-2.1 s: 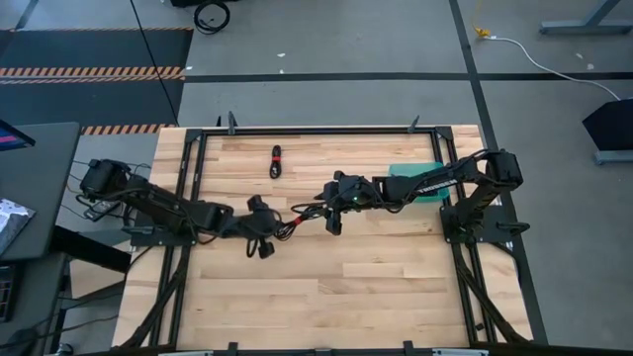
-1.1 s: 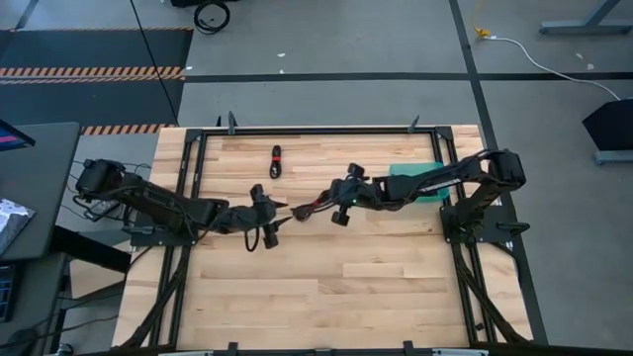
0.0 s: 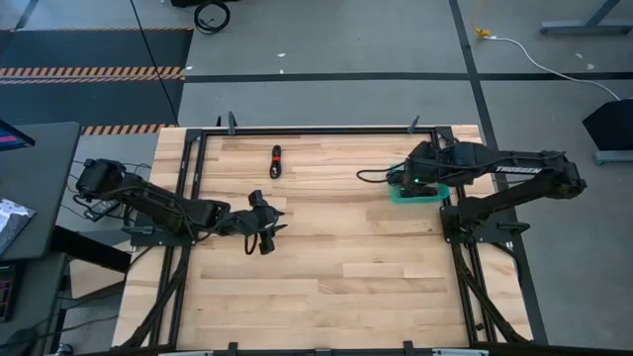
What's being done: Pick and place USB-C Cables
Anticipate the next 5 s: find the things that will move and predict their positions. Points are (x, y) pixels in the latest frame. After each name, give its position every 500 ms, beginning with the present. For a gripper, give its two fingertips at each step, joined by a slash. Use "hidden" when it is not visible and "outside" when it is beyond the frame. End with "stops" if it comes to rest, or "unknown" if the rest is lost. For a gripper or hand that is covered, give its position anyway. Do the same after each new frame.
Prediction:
robot's left gripper: (284, 214)/(287, 225) (284, 214)/(287, 225) (284, 214)/(287, 225) (280, 214)/(283, 225) (266, 203)/(271, 212) (275, 204)/(278, 214) (279, 201)/(283, 211) (279, 197)/(282, 207) (283, 196)/(285, 207) (281, 174)/(284, 184) (257, 162)/(262, 170)
robot's right gripper: (423, 164)/(424, 164) (432, 175)/(435, 173) (436, 177)/(443, 172) (409, 176)/(416, 170) (348, 161)/(353, 155) (317, 172)/(322, 165) (313, 167)/(317, 161) (315, 154)/(320, 148) (303, 152)/(307, 144) stops

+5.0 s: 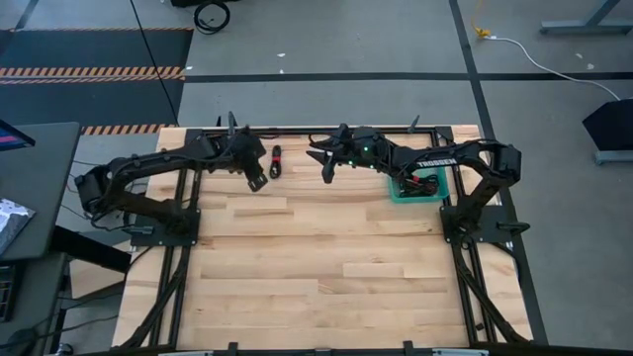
small black cable bundle with red tie: (276, 162) (276, 162) (276, 162) (276, 162) (275, 162) (282, 160) (290, 162) (300, 161) (306, 173) (311, 185) (315, 189)
robot's left gripper: (257, 162)/(262, 170) (251, 156)/(257, 163) (262, 155)/(268, 161) (267, 148)/(274, 153) (268, 152)/(275, 157) (273, 157)/(284, 163) (282, 164)/(289, 170) (292, 167)/(294, 170) (302, 181)/(303, 185) (310, 187)/(311, 192) (315, 187)/(316, 193)
robot's right gripper: (306, 151)/(310, 144) (297, 142)/(300, 134) (304, 157)/(307, 149) (306, 161)/(308, 153) (307, 159)/(310, 152) (307, 159)/(310, 151) (312, 163)/(314, 156) (327, 169)/(329, 162) (324, 179)/(324, 169) (323, 192)/(324, 174) (328, 192)/(328, 178)

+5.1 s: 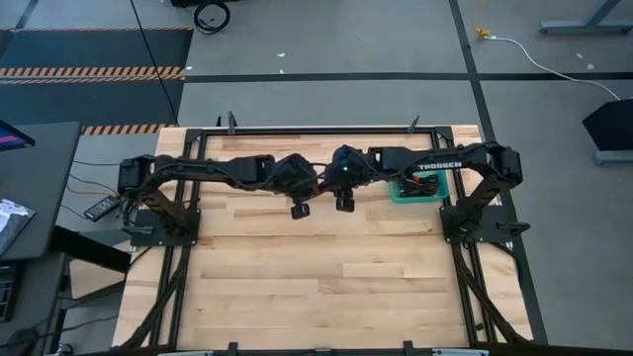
small black cable bundle with red tie: (315, 189) (316, 189) (326, 184) (369, 179) (408, 180) (415, 184) (415, 186) (413, 187) stops
robot's left gripper: (314, 188)/(315, 193) (312, 189)/(313, 194) (293, 174)/(297, 186) (267, 168)/(272, 180) (268, 182)/(271, 192) (270, 190)/(273, 198) (264, 202)/(267, 210) stops
robot's right gripper: (328, 191)/(328, 179) (327, 190)/(327, 189) (335, 188)/(334, 187) (364, 176)/(364, 174) (408, 177)/(409, 176) (418, 184)/(419, 183) (416, 186)/(424, 179) (405, 195)/(412, 187) (391, 206)/(397, 199) (417, 194)/(423, 186) (419, 193)/(425, 185)

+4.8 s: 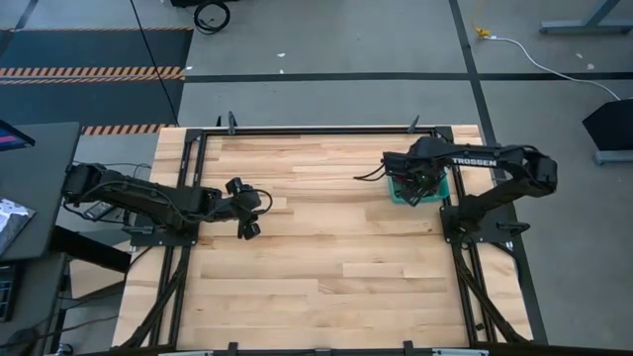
teal plastic tray: (418, 183) (418, 183) (418, 183) (418, 183) (418, 183) (418, 183) (418, 183) (418, 183) (417, 184) (411, 185) (381, 196)
black coiled cable: (418, 190) (418, 190) (418, 190) (418, 190) (418, 190) (418, 190) (418, 190) (418, 190) (418, 190) (413, 191) (384, 202)
robot's left gripper: (261, 202)/(264, 210) (260, 202)/(264, 210) (264, 205)/(266, 213) (280, 212)/(281, 222) (278, 226)/(277, 234) (264, 228)/(261, 237) (268, 231)/(265, 238) stops
robot's right gripper: (425, 191)/(432, 183) (419, 199)/(423, 190) (419, 200)/(423, 191) (417, 202)/(421, 193) (414, 203)/(418, 194) (408, 201)/(412, 192) (406, 203)/(409, 195) (419, 206)/(421, 199) (422, 204)/(424, 197) (416, 203)/(417, 203) (377, 211)/(377, 211)

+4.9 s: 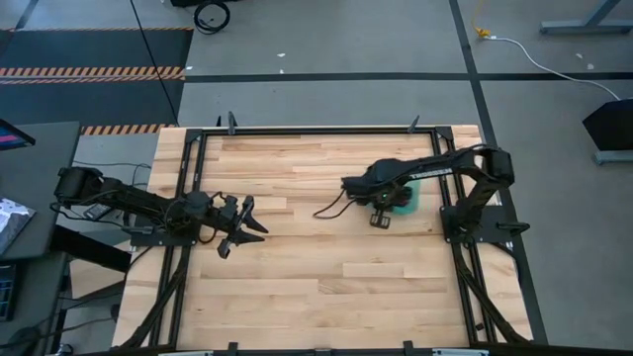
large black cable bundle with red tie: hidden (346, 206) (330, 213) (329, 212) (328, 212) stops
teal plastic tray: (390, 193) (348, 208) (330, 217) stops
black coiled cable: (393, 199) (351, 215) (334, 222) stops
robot's right gripper: (386, 207)/(386, 207) (346, 227)/(346, 226) (327, 235)/(327, 235) stops

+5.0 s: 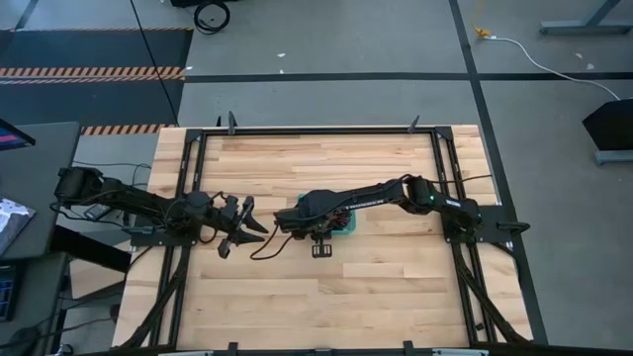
robot's left gripper: (268, 232)/(265, 240) (268, 233)/(265, 240) (262, 222)/(259, 228) (252, 222)/(252, 223) (249, 228)/(249, 228) (247, 225)/(247, 225) (237, 222)/(236, 223) (238, 220)/(238, 220) (243, 222)/(242, 223) (244, 216)/(244, 217) (244, 214)/(244, 215)
robot's right gripper: (322, 235)/(322, 233) (320, 233)/(320, 224) (326, 215)/(327, 206) (356, 197)/(356, 197) (370, 191)/(370, 191) (375, 196)/(375, 196) (386, 200)/(386, 200) stops

